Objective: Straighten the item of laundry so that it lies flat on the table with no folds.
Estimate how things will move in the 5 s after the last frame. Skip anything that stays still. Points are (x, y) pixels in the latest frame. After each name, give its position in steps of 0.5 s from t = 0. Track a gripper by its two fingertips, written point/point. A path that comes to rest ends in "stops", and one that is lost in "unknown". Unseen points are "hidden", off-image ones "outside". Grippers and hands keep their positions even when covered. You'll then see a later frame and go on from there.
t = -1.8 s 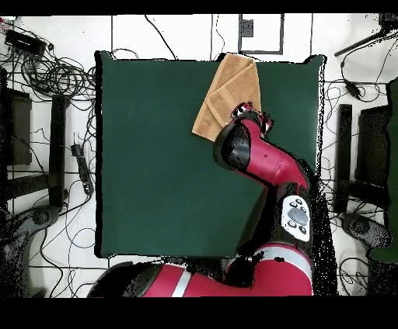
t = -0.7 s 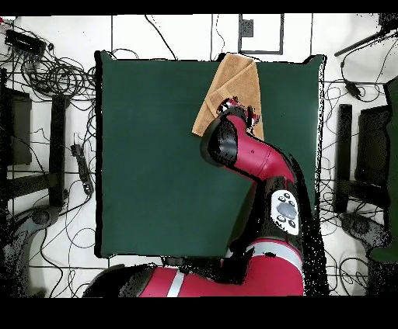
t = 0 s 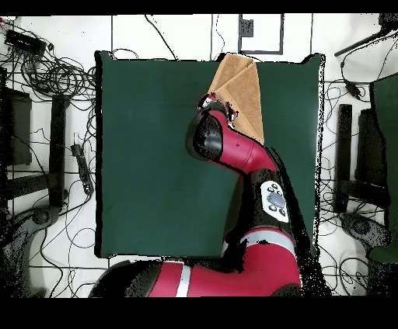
gripper: (215, 93)/(225, 101) (200, 97)/(210, 104) (195, 106)/(205, 113) (195, 119)/(204, 127) (202, 115)/(211, 123) (207, 112)/(215, 120) (208, 120)/(212, 123) (210, 126)/(210, 126) (208, 132)/(208, 132) (205, 140)/(205, 140) (200, 143)/(200, 143)

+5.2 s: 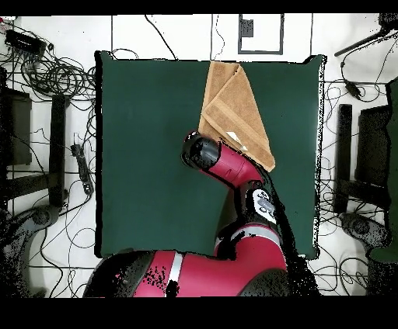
gripper: (200, 143)/(200, 143) (199, 144)/(199, 144) (194, 147)/(194, 147) (183, 154)/(183, 154) (185, 152)/(185, 152) (185, 151)/(195, 158) (202, 145)/(211, 152) (230, 132)/(240, 140) (246, 125)/(255, 132) stops

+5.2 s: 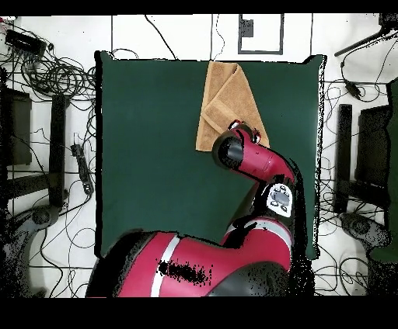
tan towel: (231, 116) (231, 116) (231, 116) (231, 116) (231, 116) (231, 116) (231, 116) (231, 116) (231, 116) (232, 115) (239, 113)
gripper: (246, 124)/(255, 131) (241, 122)/(251, 129) (237, 120)/(248, 127) (234, 125)/(245, 132) (232, 129)/(242, 137) (226, 138)/(236, 145) (222, 143)/(232, 150) (222, 142)/(232, 149) (223, 141)/(233, 147) (224, 140)/(235, 146) (234, 137)/(244, 142)

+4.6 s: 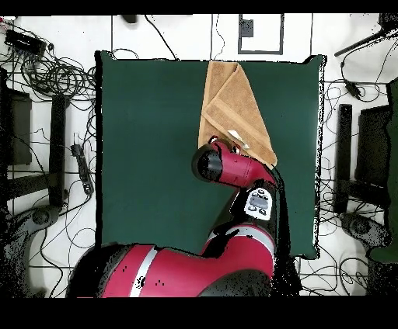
tan towel: (233, 115) (240, 113) stops
gripper: (225, 140)/(236, 145) (239, 137)/(249, 142) (255, 137)/(265, 143) (263, 125)/(274, 130) (266, 102)/(277, 106) (257, 100)/(268, 104) (248, 107)/(260, 112) (250, 99)/(262, 105) (252, 102)/(262, 110) (245, 114)/(253, 123) (233, 124)/(241, 134)

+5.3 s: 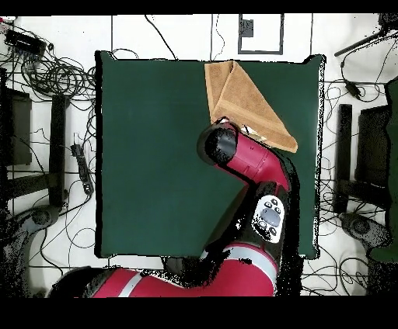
gripper: (232, 125)/(241, 134) (233, 127)/(243, 135) (226, 130)/(237, 136) (219, 131)/(230, 137) (213, 130)/(223, 136) (209, 132)/(220, 137) (208, 137)/(219, 141) (223, 140)/(234, 145) (227, 146)/(238, 151) stops

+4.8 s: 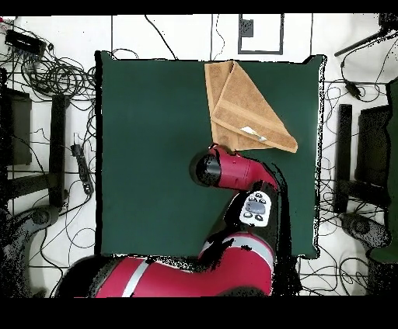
gripper: (226, 149)/(237, 154) (239, 144)/(250, 150) (240, 136)/(251, 143) (222, 130)/(233, 136) (214, 129)/(225, 134) (212, 131)/(223, 136) (213, 130)/(223, 135) (215, 132)/(226, 136) (226, 135)/(236, 141) (218, 136)/(228, 140) (221, 141)/(221, 141)

